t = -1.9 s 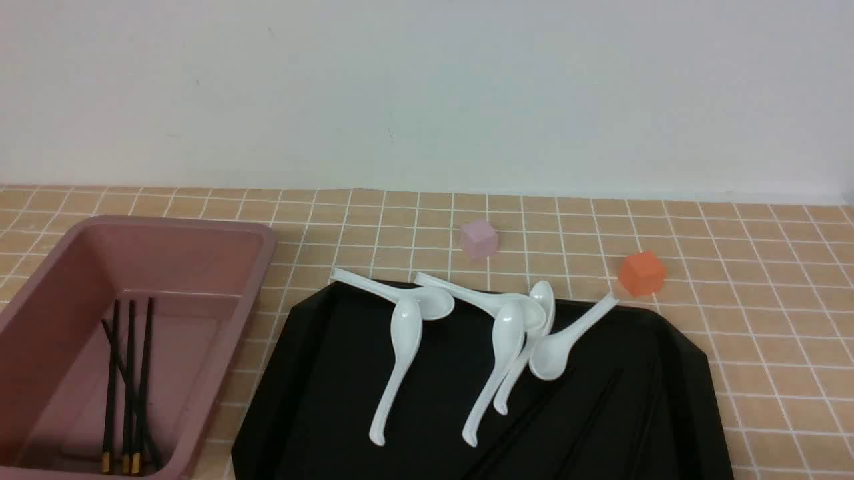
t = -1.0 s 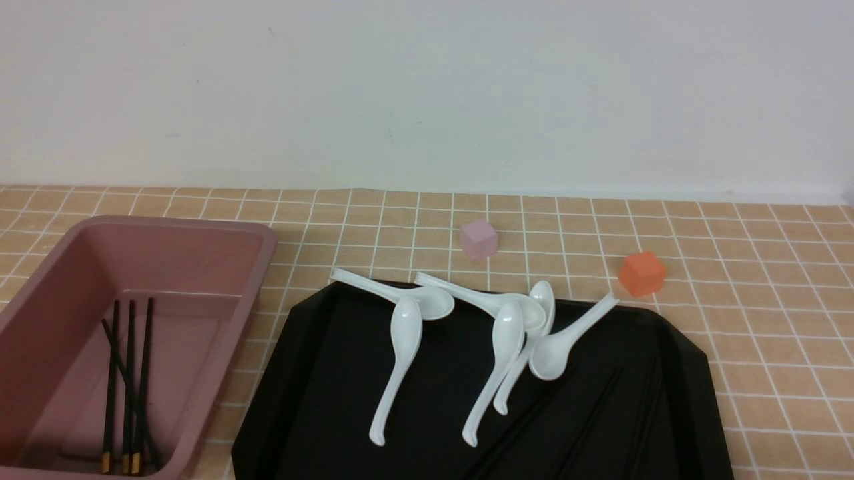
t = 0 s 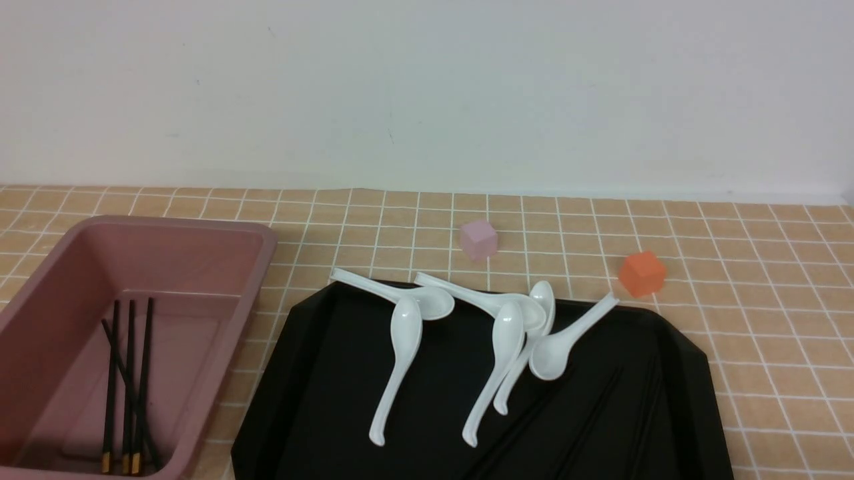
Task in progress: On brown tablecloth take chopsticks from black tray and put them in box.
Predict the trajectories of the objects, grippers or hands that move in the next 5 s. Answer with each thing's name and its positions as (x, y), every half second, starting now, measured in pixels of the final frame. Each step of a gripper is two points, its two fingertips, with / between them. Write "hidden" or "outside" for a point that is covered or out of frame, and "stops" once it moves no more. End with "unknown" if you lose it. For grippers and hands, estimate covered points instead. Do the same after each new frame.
black chopstick with gold band: (495, 445) (495, 445) (495, 445) (495, 445) (495, 445) (495, 445) (495, 445) hidden hidden (511, 393) (188, 217)
black chopstick with gold band: (504, 447) (504, 447) (504, 447) (504, 447) (504, 447) (504, 447) (504, 447) hidden hidden (522, 396) (196, 215)
robot's left gripper: outside outside (168, 479)/(168, 479) outside (437, 471)/outside (430, 466)/outside (436, 465)/outside (464, 454)/(502, 477) (466, 478)/outside (491, 446)/(505, 455) (158, 258)/(176, 258)

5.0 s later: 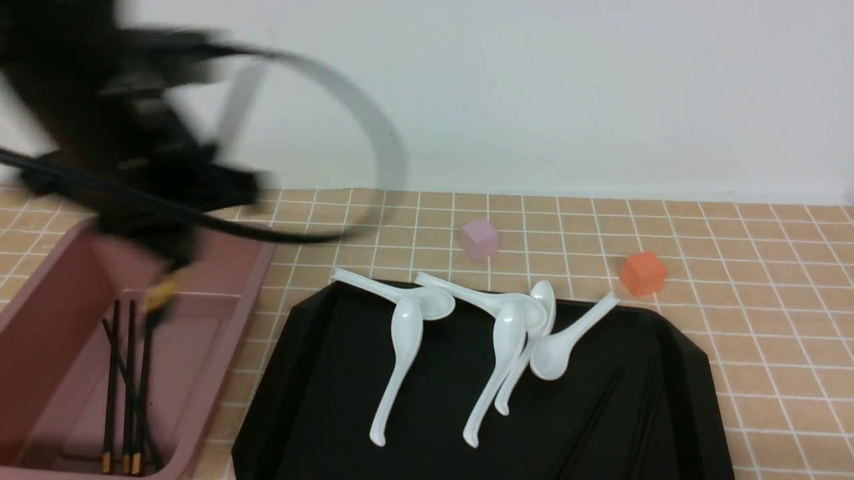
black chopstick with gold band: (188, 217) (97, 304) (95, 369) (75, 369) stops
black chopstick with gold band: (196, 215) (103, 296) (145, 377) (190, 373) stops
robot's left gripper: (158, 258)/(176, 258) (95, 361)/(111, 356) (69, 367)/(110, 355) (72, 427)/(72, 427) (59, 409)/(59, 409) (38, 408)/(38, 408) outside outside stops

